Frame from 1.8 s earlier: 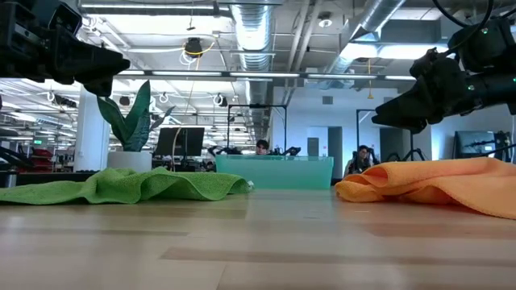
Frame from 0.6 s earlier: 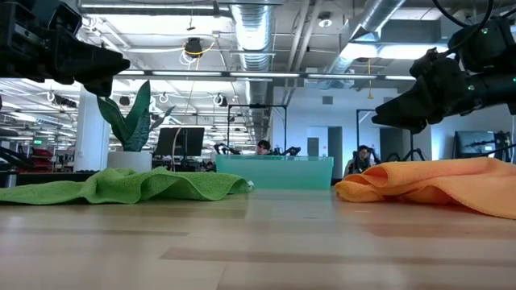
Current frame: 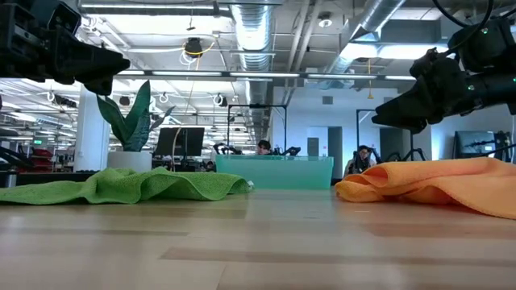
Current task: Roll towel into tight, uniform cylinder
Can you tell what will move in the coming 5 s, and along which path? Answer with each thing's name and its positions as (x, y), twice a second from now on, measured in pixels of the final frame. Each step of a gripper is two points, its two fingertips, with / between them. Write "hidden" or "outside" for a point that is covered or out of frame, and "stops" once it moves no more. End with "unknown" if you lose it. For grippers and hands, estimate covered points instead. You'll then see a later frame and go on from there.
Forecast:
left gripper: (128, 62)/(130, 64) (122, 55)/(135, 68) (120, 51)/(135, 70) (125, 51)/(136, 63) (136, 54)/(138, 51) (146, 57)/(140, 38) outside outside outside outside outside

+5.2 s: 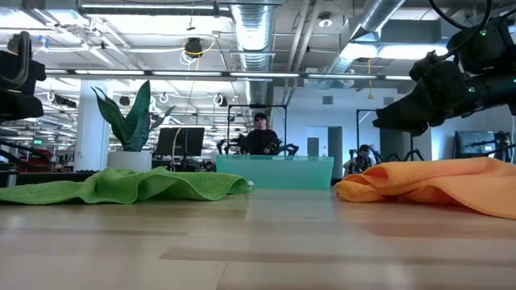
green towel: (121, 187) (115, 182) (102, 171) (109, 180) (115, 189) (121, 196) (121, 196) (121, 196) (123, 197) (124, 197) (132, 186)
right gripper: (373, 123)/(377, 112) (373, 123)/(377, 112) (373, 123)/(377, 112) (369, 80)/(367, 80) (366, 36)/(358, 48) (359, 10)/(347, 30) (334, 57)/(328, 64) (290, 110)/(311, 76) (279, 184)/(272, 162) (269, 212)/(258, 199) (267, 176)/(265, 171)

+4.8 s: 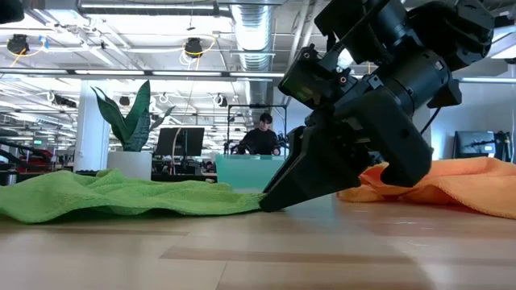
green towel: (125, 197) (140, 173) (153, 145) (163, 108) (183, 110) (188, 114) (193, 110) (202, 108) (177, 134) (175, 148) (178, 156)
left gripper: outside outside outside (11, 13)/(15, 11) (80, 22)/(83, 21) (102, 31)/(105, 29) (118, 23)/(121, 21) (114, 9)/(118, 8) (51, 52)/(56, 50) outside outside
right gripper: (263, 208)/(260, 203) (272, 139)/(271, 135) (281, 65)/(282, 61) (303, 16)/(304, 14) (308, 31)/(309, 29) (297, 34)/(298, 32) (283, 27)/(284, 25) (283, 24)/(284, 22) (300, 86)/(299, 83) (342, 104)/(339, 100) (361, 113)/(356, 108)

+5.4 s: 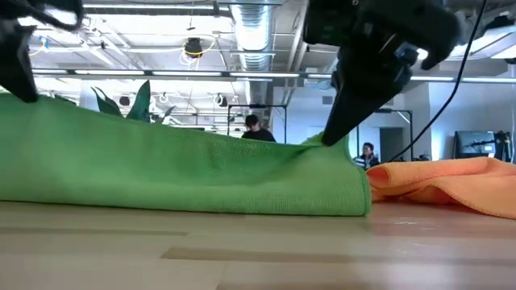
green towel: (168, 168) (170, 172) (171, 174) (174, 180) (181, 190) stops
left gripper: (29, 101)/(35, 100) (61, 116)/(66, 114) (79, 123)/(84, 122) (79, 121)/(85, 120) (86, 127)/(92, 126) (97, 141)/(103, 140) (109, 147)/(116, 145) (112, 150)/(123, 146) outside outside outside
right gripper: (327, 144)/(322, 141) (325, 161)/(321, 158) (322, 171)/(319, 168) (318, 171)/(315, 167) (317, 168)/(316, 166) (315, 157)/(322, 159) (325, 127)/(328, 126) (314, 128)/(310, 123) (300, 155)/(294, 151) (302, 159)/(295, 154) (304, 166)/(298, 161)

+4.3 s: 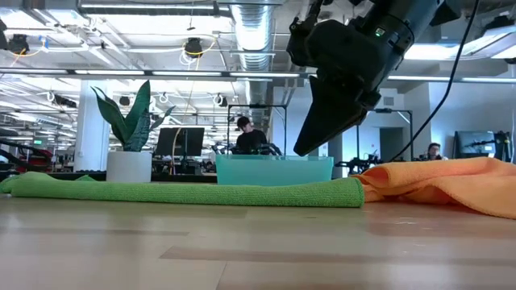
green towel: (181, 192) (180, 193) (179, 193) (178, 194) (174, 195) (179, 195) (181, 195) (181, 195) (181, 195) (161, 197) (135, 199)
left gripper: outside outside (13, 188)/(21, 184) (7, 188)/(14, 186) outside (56, 156)/(56, 148) (118, 157)/(124, 152) (158, 173)/(166, 165) (143, 187)/(153, 181) (86, 185)/(97, 182) (56, 166)/(63, 163)
right gripper: (301, 155)/(294, 151) (303, 163)/(297, 158) (306, 171)/(299, 166) (315, 198)/(308, 195) (316, 199)/(308, 195) (324, 185)/(317, 181) (326, 118)/(322, 114) (323, 73)/(318, 69) (325, 90)/(321, 86) stops

